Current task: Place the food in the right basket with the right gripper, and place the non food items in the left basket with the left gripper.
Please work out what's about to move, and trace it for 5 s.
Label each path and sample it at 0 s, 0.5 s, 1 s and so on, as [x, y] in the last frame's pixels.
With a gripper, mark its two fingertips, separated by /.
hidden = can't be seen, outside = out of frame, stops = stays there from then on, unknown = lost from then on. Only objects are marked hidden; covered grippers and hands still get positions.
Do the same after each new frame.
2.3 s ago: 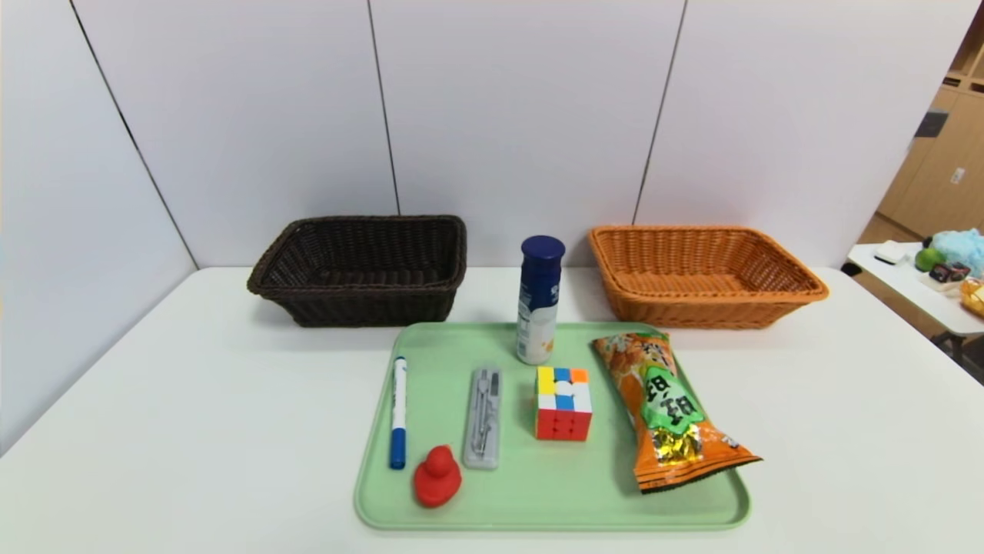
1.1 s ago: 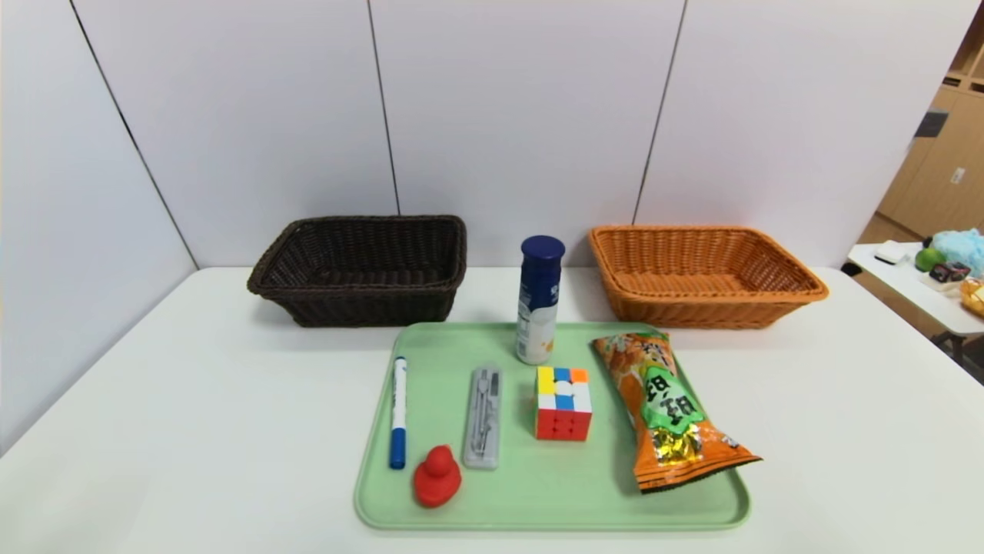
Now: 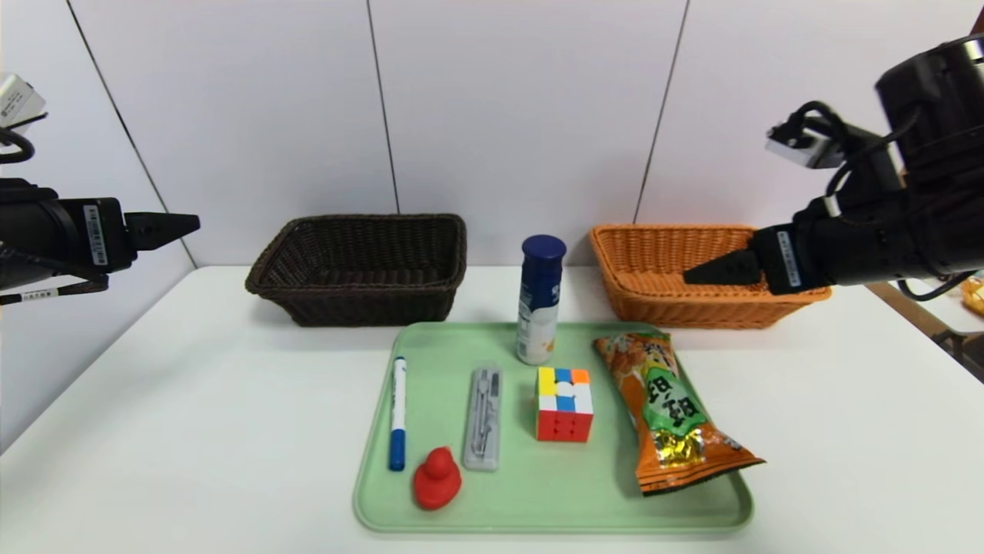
orange snack bag: [667, 411] [668, 411] [670, 412] [672, 412] [680, 403] [685, 284] [740, 121] [753, 148] [737, 222] [726, 247] [727, 248]
robot's left gripper: [97, 229]/[190, 225] [92, 237]/[187, 233] [84, 234]/[180, 230] [83, 234]/[179, 230] [83, 233]/[179, 228] [84, 233]/[179, 228] [83, 236]/[177, 225] [78, 228]/[173, 217] [77, 231]/[172, 219] [74, 233]/[169, 218] [69, 232]/[165, 218]
robot's right gripper: [692, 281]/[757, 265] [618, 348]/[682, 333] [627, 384]/[690, 368] [638, 391]/[680, 380] [655, 385]/[667, 382] [658, 293]/[669, 291] [751, 82]/[763, 82] [749, 157]/[760, 157] [736, 221]/[749, 221] [724, 215]/[769, 215] [665, 168]/[722, 167]

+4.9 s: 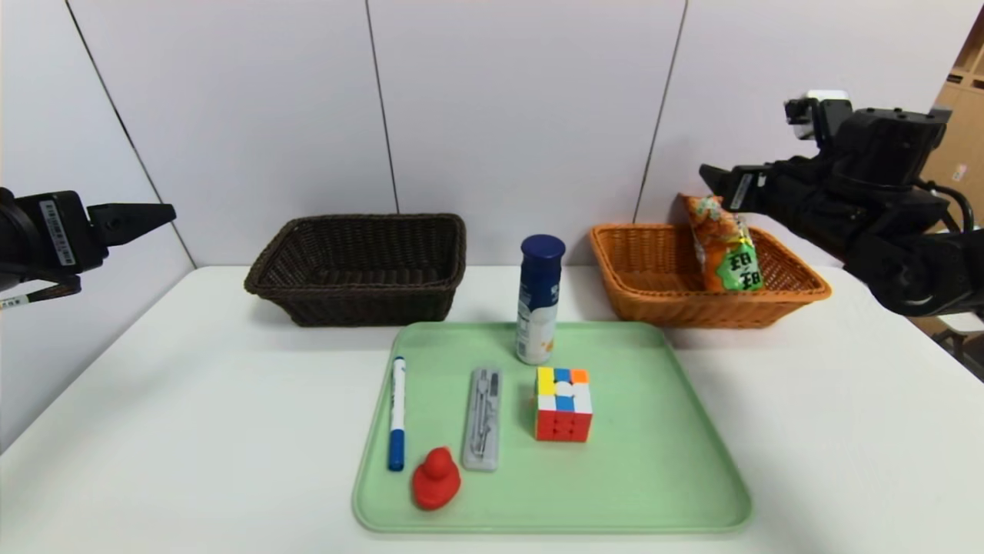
blue and white bottle: [538, 300] [538, 300] [538, 300] [538, 300] [538, 300] [540, 298] [544, 294] [605, 192] [697, 166] [706, 187] [686, 216]
robot's left gripper: [70, 231]/[166, 216] [62, 237]/[159, 222] [54, 246]/[153, 232] [50, 246]/[149, 232] [46, 246]/[146, 232] [39, 243]/[140, 229] [39, 243]/[140, 229] [41, 243]/[142, 229] [38, 243]/[140, 229] [33, 244]/[135, 230] [33, 259]/[135, 246]
robot's right gripper: [703, 172]/[760, 171] [572, 199]/[631, 193] [551, 251]/[606, 232] [534, 287]/[586, 266] [519, 306]/[569, 284] [522, 293]/[547, 282] [524, 286]/[548, 276] [578, 183]/[604, 178] [701, 148]/[729, 146] [684, 184]/[710, 181] [666, 209]/[691, 206]

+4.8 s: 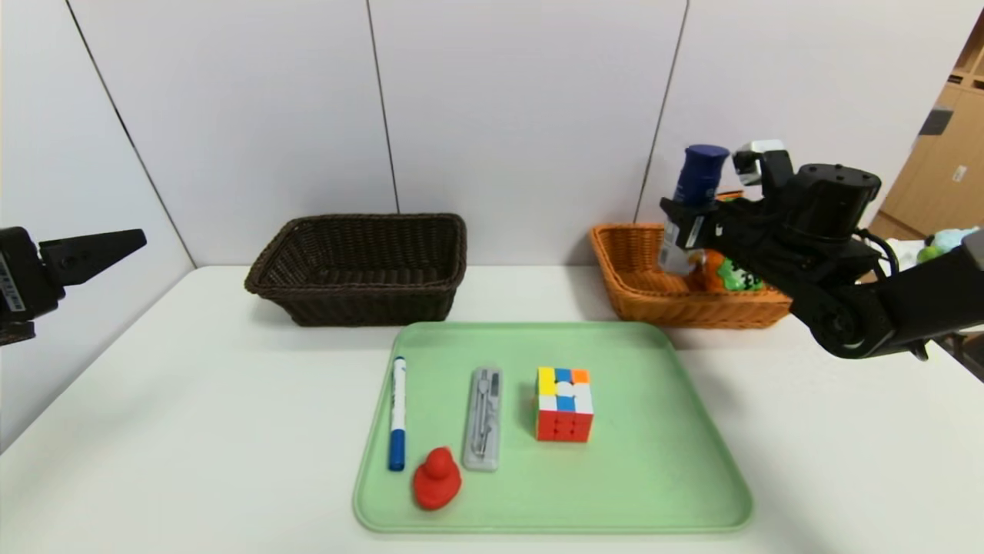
blue and white bottle: [692, 209] [677, 226] [669, 236] [672, 236] stops
robot's left gripper: [33, 255]/[135, 241] [33, 261]/[135, 248] [32, 260]/[135, 245] [34, 260]/[136, 246] [35, 260]/[137, 246] [34, 260]/[136, 246] [38, 260]/[139, 246] [53, 259]/[151, 247] [64, 270]/[161, 260] [67, 284]/[165, 277] [66, 291]/[166, 289]
robot's right gripper: [671, 203]/[697, 201] [659, 222]/[683, 219] [655, 231]/[679, 229] [656, 226]/[680, 224] [651, 220]/[693, 217] [687, 185]/[745, 180] [697, 144]/[770, 134] [621, 291]/[686, 268] [580, 334]/[648, 323] [557, 354]/[632, 348] [539, 391]/[612, 377]

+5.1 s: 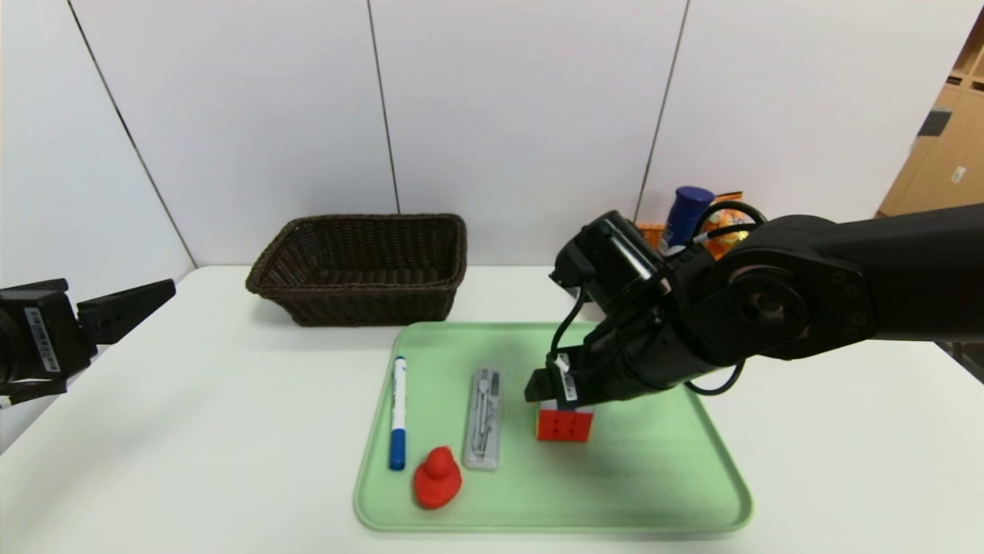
Rubik's cube: [563, 403] [566, 404] [569, 404] [552, 354] [497, 203] [453, 164] [422, 201] [422, 227] [425, 247] [419, 260] [407, 268]
robot's left gripper: [65, 291]/[165, 290] [61, 296]/[161, 295] [58, 289]/[159, 288] [57, 289]/[158, 287] [57, 290]/[158, 289] [53, 300]/[155, 299] [57, 312]/[158, 311] [57, 312]/[158, 310] [60, 311]/[161, 310] [60, 305]/[160, 304] [60, 299]/[160, 297]
robot's right gripper: [537, 397]/[610, 382] [535, 400]/[606, 384] [543, 403]/[584, 393] [542, 370]/[583, 361] [471, 196]/[515, 190] [419, 148]/[461, 139] [401, 191]/[438, 175] [400, 222]/[434, 205] [404, 230]/[438, 214] [401, 236]/[447, 213] [445, 157]/[505, 136]

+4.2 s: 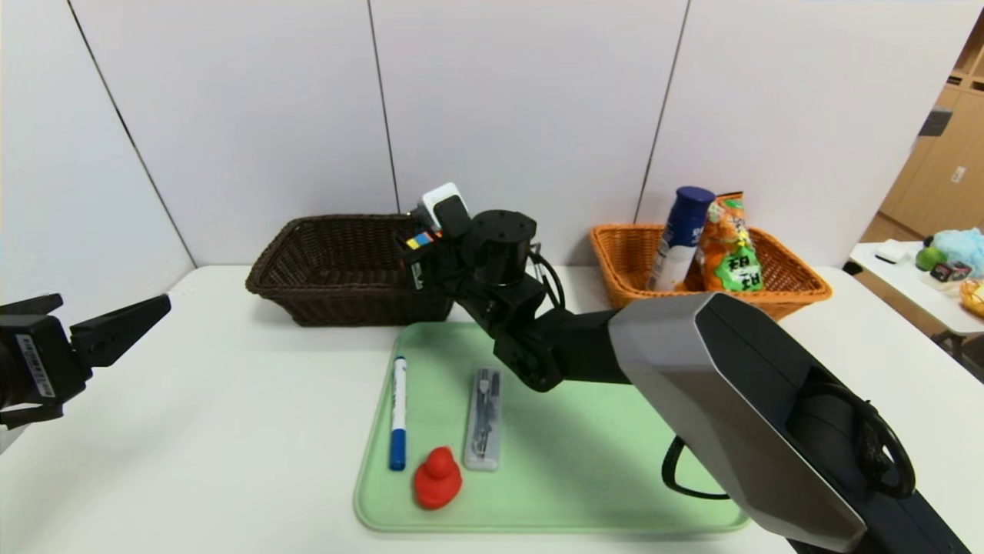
Rubik's cube: [426, 255] [414, 263] [403, 271] [392, 279] stops
robot's left gripper: [60, 308]/[160, 306] [60, 305]/[160, 304] [62, 288]/[161, 284] [97, 265]/[187, 259] [194, 266]/[270, 260] [296, 303]/[372, 308] [353, 357]/[433, 353] [366, 383]/[444, 376] [379, 387]/[454, 376] [382, 405]/[457, 395] [389, 414]/[463, 406]
robot's right gripper: [403, 234]/[441, 214] [404, 225]/[455, 201] [517, 87]/[585, 66] [755, 35]/[851, 17] [891, 177]/outside [915, 247]/outside [917, 259]/outside stops

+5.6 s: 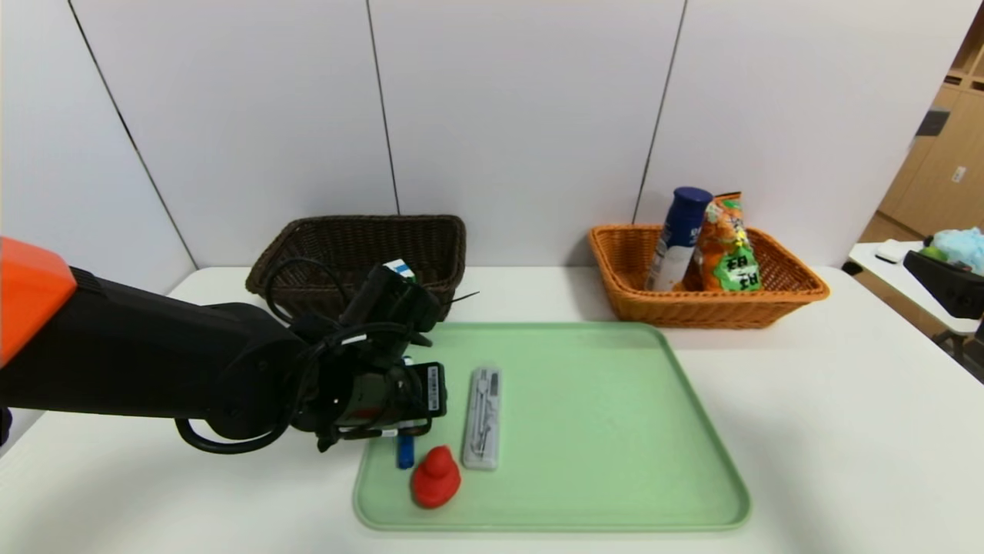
white marker with blue cap: [406, 412] [393, 348] [381, 284] [359, 224] [301, 183] [311, 211] [321, 238] [329, 260] stops
robot's left gripper: [396, 413]/[439, 408] [408, 414]/[415, 413] [404, 368]/[411, 368] [345, 200]/[352, 200] [301, 185]/[307, 185] [321, 231]/[326, 231] [319, 244]/[332, 244] [301, 232]/[344, 232] [281, 165]/[344, 165] [313, 235]/[393, 252] [299, 373]/[380, 412]
robot's right gripper: [916, 264]/outside [915, 261]/outside [915, 264]/outside [911, 270]/outside [908, 274]/outside [906, 287]/outside [903, 290]/outside [901, 290]/outside [902, 291]/outside [904, 292]/outside [905, 308]/outside

